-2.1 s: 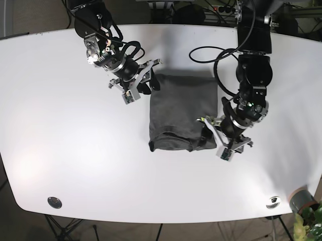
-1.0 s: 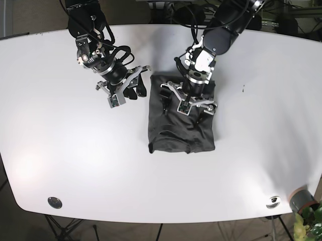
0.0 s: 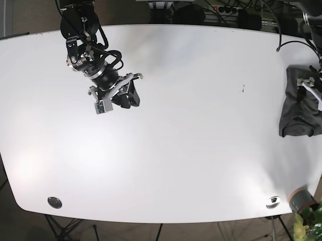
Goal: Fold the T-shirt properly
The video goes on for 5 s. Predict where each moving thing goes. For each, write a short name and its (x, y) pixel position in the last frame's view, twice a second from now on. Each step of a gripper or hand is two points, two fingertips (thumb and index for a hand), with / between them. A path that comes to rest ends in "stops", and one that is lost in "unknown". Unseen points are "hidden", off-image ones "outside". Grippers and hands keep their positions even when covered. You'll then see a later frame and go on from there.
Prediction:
folded dark grey T-shirt: (304, 102) (308, 91) stops
dusty pink T-shirt: hidden hidden hidden hidden (139, 144) (152, 142) stops
robot's left gripper: (319, 98)/(298, 93) outside/(305, 86) (299, 117)/(277, 105) (256, 112)/(230, 102) (251, 99)/(224, 93) (248, 92)/(221, 86) (248, 93)/(221, 87) (248, 92)/(221, 87) (247, 94)/(221, 88) (246, 98)/(219, 92) (246, 99)/(220, 93)
robot's right gripper: (136, 105)/(129, 107) (137, 107)/(129, 108) (131, 101)/(123, 104) (126, 91)/(118, 93) (126, 68)/(118, 70) (126, 83)/(118, 85) (134, 116)/(116, 121) (138, 135)/(120, 139) (148, 133)/(132, 138) (139, 134)/(123, 135) (142, 129)/(126, 130)

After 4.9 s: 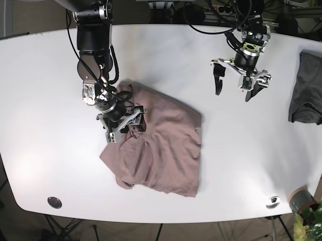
folded dark grey T-shirt: (309, 89) (309, 89) (309, 89) (309, 89) (309, 89) (309, 89) (309, 89) (309, 89) (307, 94) (305, 101) hidden
dusty pink T-shirt: (154, 141) (155, 142) (155, 142) (156, 143) (156, 144) (156, 144) (146, 161) (127, 186) (121, 196) (132, 194) (136, 193)
human hand: outside outside outside outside outside outside outside (278, 171)/(286, 168) (293, 125)/(303, 121) (291, 123)/(300, 118) outside
robot's left gripper: (246, 99)/(220, 93) (247, 101)/(221, 94) (246, 100)/(220, 94) (247, 103)/(221, 96) (247, 103)/(221, 97) (248, 101)/(222, 95) (232, 111)/(205, 101) (213, 112)/(186, 99) (207, 125)/(179, 111) (201, 138)/(173, 126) (190, 139)/(165, 127)
robot's right gripper: (142, 130)/(127, 130) (141, 132)/(125, 134) (151, 129)/(135, 131) (155, 132)/(140, 134) (157, 137)/(143, 137) (153, 142)/(152, 142) (145, 191)/(144, 191) outside outside outside outside

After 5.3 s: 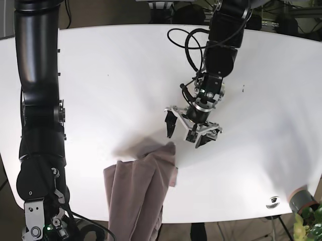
dusty pink T-shirt: (138, 192) (138, 194) (135, 193) (138, 193) (150, 196) (158, 183) (165, 169) (165, 144) (167, 124) (174, 112) (181, 101)
robot's left gripper: (197, 147)/(173, 138) (183, 154)/(160, 145) (176, 157)/(155, 148) (182, 160)/(180, 160) (228, 193)/(226, 193) (289, 236)/(287, 236) (285, 193)/(283, 193) (287, 129)/(286, 128) (297, 96)/(295, 96) (303, 83)/(301, 83) (308, 82)/(306, 82)
robot's right gripper: outside outside outside outside outside outside (77, 210)/(76, 210) (85, 133)/(84, 132) (94, 94)/(93, 93) (102, 72)/(101, 71) (106, 75)/(87, 70)

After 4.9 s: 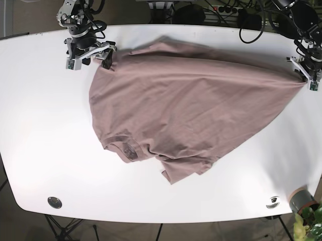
dusty pink T-shirt: (180, 104) (181, 101) (181, 101) (181, 101) (179, 97) (177, 93) (174, 88) stops
robot's left gripper: (308, 82)/(306, 81) (308, 82)/(306, 82) (308, 83)/(306, 83) (308, 93)/(306, 93) (306, 99)/(305, 99) (301, 102)/(300, 102) (298, 110)/(297, 110) (299, 108)/(298, 107) outside/(311, 96) outside outside/(320, 89)
robot's right gripper: (107, 69)/(88, 65) (103, 113)/(84, 110) (110, 120)/(92, 116) (101, 116)/(100, 116) (89, 86)/(89, 86) (91, 69)/(90, 68) (93, 98)/(76, 94) (106, 123)/(89, 121) (114, 128)/(97, 127) (125, 137)/(107, 137) (133, 141)/(116, 140)

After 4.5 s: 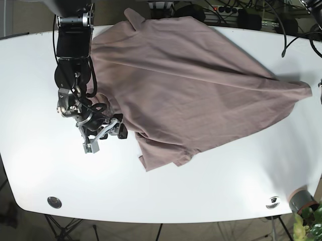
dusty pink T-shirt: (176, 88) (176, 88) (176, 88) (176, 88) (175, 90) (173, 92) (169, 94) (165, 95) (163, 96) (163, 97) (166, 121)
robot's left gripper: outside outside/(320, 89) outside outside outside (318, 94)/(303, 97) (307, 110)/(293, 114) (292, 125)/(279, 130) (283, 126)/(271, 130) (277, 127)/(275, 128) (287, 148)/(287, 148)
robot's right gripper: (125, 137)/(107, 137) (133, 141)/(116, 140) (151, 141)/(135, 141) (151, 144)/(140, 143) (150, 142)/(148, 142) (132, 151)/(131, 151) (122, 150)/(120, 150) (118, 150)/(116, 150) (118, 150)/(117, 150) (118, 150)/(117, 150) (101, 156)/(100, 156)

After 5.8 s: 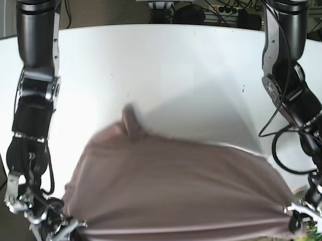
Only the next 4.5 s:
dusty pink T-shirt: (176, 187) (189, 220) (169, 189) (174, 142) (178, 132) (185, 121) stops
robot's left gripper: (293, 229)/(293, 229) outside (291, 199)/(290, 199) (293, 135)/(293, 135) (296, 108)/(296, 108) (303, 91)/(290, 91) (317, 100)/(303, 101) (313, 86)/(300, 87) (304, 83)/(292, 85) (293, 86)/(288, 86)
robot's right gripper: (77, 239)/(75, 239) outside (64, 198)/(62, 198) (79, 137)/(78, 137) (89, 107)/(88, 107) (90, 87)/(89, 87) (98, 85)/(81, 86) (95, 81)/(83, 81) (95, 85)/(84, 84) (90, 82)/(89, 82)

